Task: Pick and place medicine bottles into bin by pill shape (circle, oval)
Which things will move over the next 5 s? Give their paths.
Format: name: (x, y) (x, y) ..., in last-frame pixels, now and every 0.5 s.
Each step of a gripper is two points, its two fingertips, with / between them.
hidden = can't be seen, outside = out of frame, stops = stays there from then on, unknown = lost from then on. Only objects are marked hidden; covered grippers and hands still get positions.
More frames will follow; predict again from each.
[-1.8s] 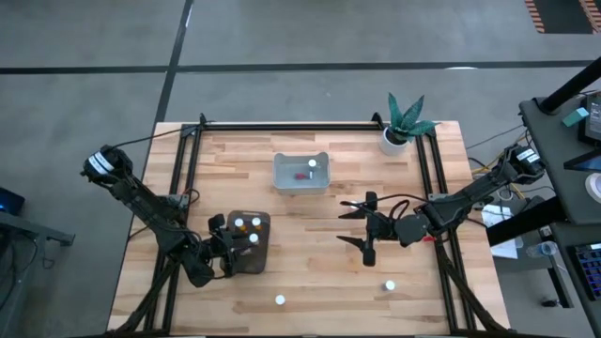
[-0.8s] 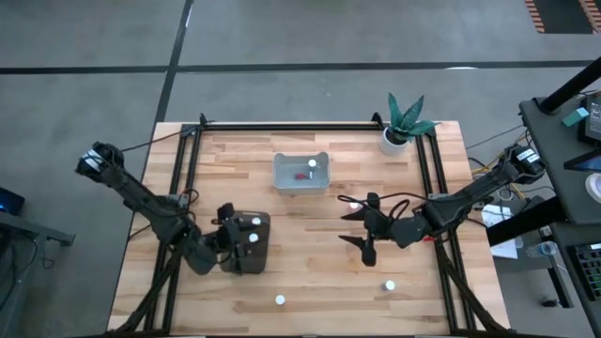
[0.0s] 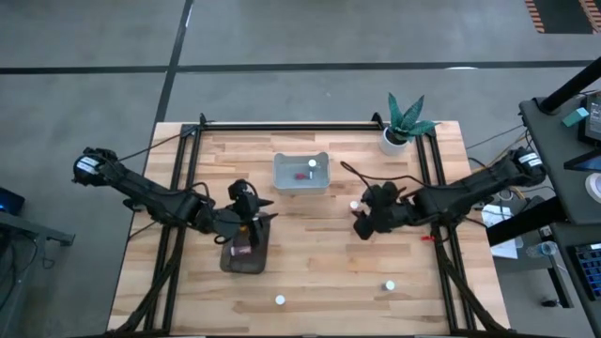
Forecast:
white-capped pill bottle: (354, 206) (354, 206) hidden hidden hidden (343, 218) (334, 228) (326, 235) (324, 237) stops
robot's left gripper: (273, 202)/(277, 212) (273, 202)/(277, 212) (273, 202)/(277, 212) (273, 202)/(277, 212) (273, 202)/(277, 212) (275, 204)/(279, 214) (290, 219)/(292, 229) (311, 232)/(312, 242) (323, 239)/(324, 248) (325, 240)/(325, 245) (329, 242)/(328, 247)
robot's right gripper: (351, 213)/(359, 202) (348, 206)/(358, 196) (345, 210)/(354, 200) (345, 209)/(352, 202) (346, 207)/(351, 203) (340, 214)/(343, 208) (326, 232)/(327, 226) (319, 240)/(319, 232) (319, 240)/(320, 233) (320, 240)/(320, 230) (341, 251)/(338, 234)

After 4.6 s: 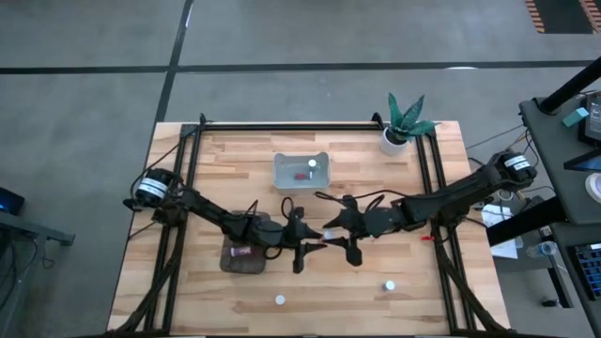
white-capped pill bottle: (325, 238) (325, 242) (325, 242) (326, 242) (327, 242) (329, 241) (334, 237) stops
robot's left gripper: (326, 240)/(326, 245) (329, 242)/(329, 247) (330, 240)/(329, 246) (331, 238)/(331, 244) (331, 238)/(330, 245) (331, 235)/(330, 246) (326, 233)/(326, 244) (334, 229)/(334, 241) (335, 224)/(336, 242) (339, 224)/(340, 240) (339, 227)/(339, 238)
robot's right gripper: (322, 240)/(322, 228) (343, 248)/(341, 232) (328, 252)/(328, 236) (322, 249)/(323, 233) (321, 247)/(322, 235) (321, 245)/(321, 238) (333, 241)/(333, 234) stops

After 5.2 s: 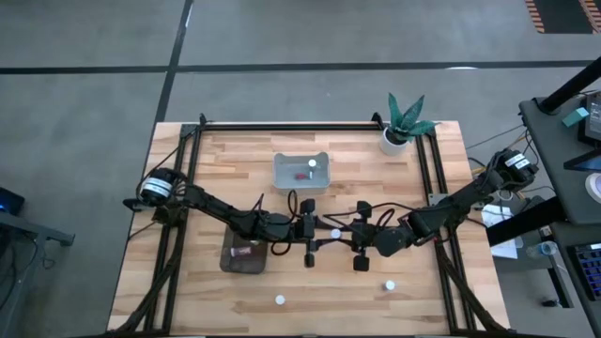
white-capped pill bottle: (335, 234) (309, 236) (283, 238) (257, 239) (251, 233) (246, 228) stops
robot's left gripper: (339, 229)/(339, 237) (337, 232)/(337, 238) (306, 238)/(307, 244) (260, 235)/(262, 240) (245, 227)/(246, 232) (246, 225)/(248, 230) (247, 226)/(250, 232) (247, 225)/(252, 235) (250, 224)/(254, 235) (258, 220)/(261, 232) (259, 208)/(264, 220)
robot's right gripper: (333, 239)/(334, 233) (334, 241)/(334, 232) (335, 242)/(336, 228) (334, 242)/(336, 227) (333, 239)/(335, 225) (333, 238)/(334, 224) (333, 238)/(334, 224) (333, 238)/(334, 224) (338, 245)/(339, 231) (357, 264)/(361, 253) (372, 266)/(381, 259)

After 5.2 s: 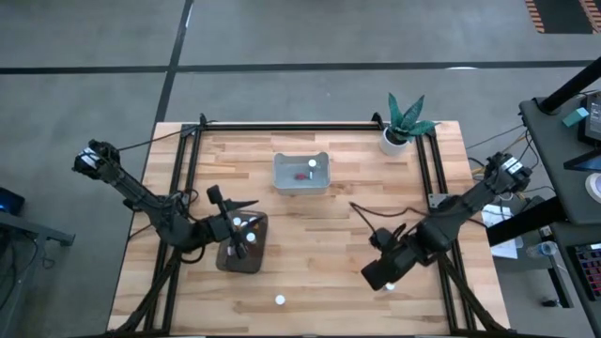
robot's right gripper: (373, 277)/(383, 270) (391, 288)/(402, 281) (387, 290)/(398, 284) (384, 292)/(395, 287) (386, 292)/(391, 289) (380, 289)/(386, 286) (341, 260)/(346, 255) (321, 214)/(324, 208) (312, 178)/(314, 172) (316, 168)/(319, 163) (316, 173)/(318, 168)

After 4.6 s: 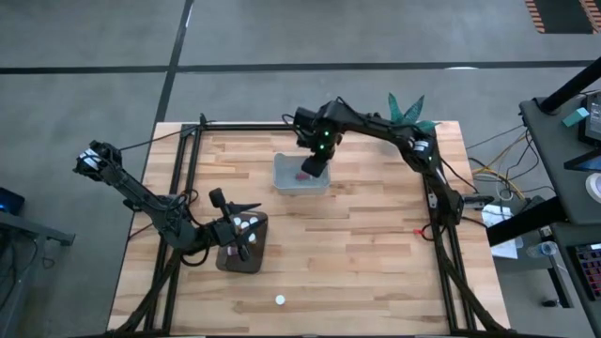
robot's left gripper: (262, 205)/(267, 217) (262, 205)/(267, 216) (262, 205)/(267, 216) (262, 205)/(267, 217) (262, 205)/(267, 217) (262, 205)/(267, 217) (262, 205)/(267, 217) (273, 214)/(278, 227) (293, 222)/(299, 236) (305, 235)/(310, 248) (269, 304)/(275, 313)
robot's right gripper: (316, 169)/(319, 164) (315, 172)/(318, 168) (313, 174)/(317, 169) (312, 175)/(317, 167) (313, 177)/(317, 168) (313, 205)/(314, 195) (330, 229)/(328, 219) (341, 228)/(338, 217) (355, 226)/(352, 214) stops

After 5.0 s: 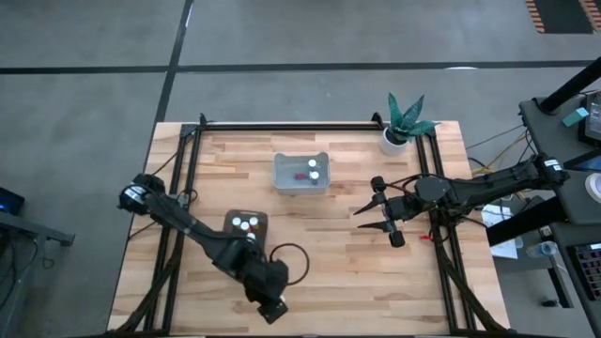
robot's left gripper: (269, 304)/(275, 313) (279, 302)/(281, 306) (276, 296)/(276, 300) (279, 293)/(279, 307) (281, 291)/(281, 309) (278, 289)/(278, 306) (280, 292)/(280, 305) (281, 296)/(281, 303) (276, 280)/(277, 288) (249, 251)/(249, 259) (237, 234)/(237, 240)

